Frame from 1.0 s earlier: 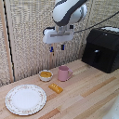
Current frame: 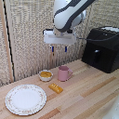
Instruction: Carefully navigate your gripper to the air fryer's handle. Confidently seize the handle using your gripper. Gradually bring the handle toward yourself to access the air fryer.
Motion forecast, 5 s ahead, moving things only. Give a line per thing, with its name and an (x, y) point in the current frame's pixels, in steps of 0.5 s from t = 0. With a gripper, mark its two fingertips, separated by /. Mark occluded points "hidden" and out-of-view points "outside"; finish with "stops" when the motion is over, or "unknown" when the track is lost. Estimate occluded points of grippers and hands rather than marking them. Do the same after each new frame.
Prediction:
gripper: (65, 51)/(54, 50) (68, 51)/(58, 50) (73, 53)/(65, 51) (81, 52)/(74, 49) (90, 50)/(83, 47) (97, 51)/(90, 47) (99, 53)/(92, 49) (102, 54)/(94, 51) (101, 55)/(93, 52) (98, 55)/(95, 54) (98, 55)/(94, 54)

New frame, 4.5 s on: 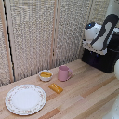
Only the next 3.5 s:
black air fryer basket with handle: (103, 57) (102, 57) (101, 57) (99, 58) (97, 59) (95, 60) (92, 63) (90, 64)
gripper: (98, 55)/(95, 54) (98, 55)/(94, 54) (96, 57)/(92, 55) (94, 57)/(90, 56) (92, 58)/(88, 57) (89, 60)/(85, 59) (84, 63)/(80, 61) (85, 60)/(80, 57)

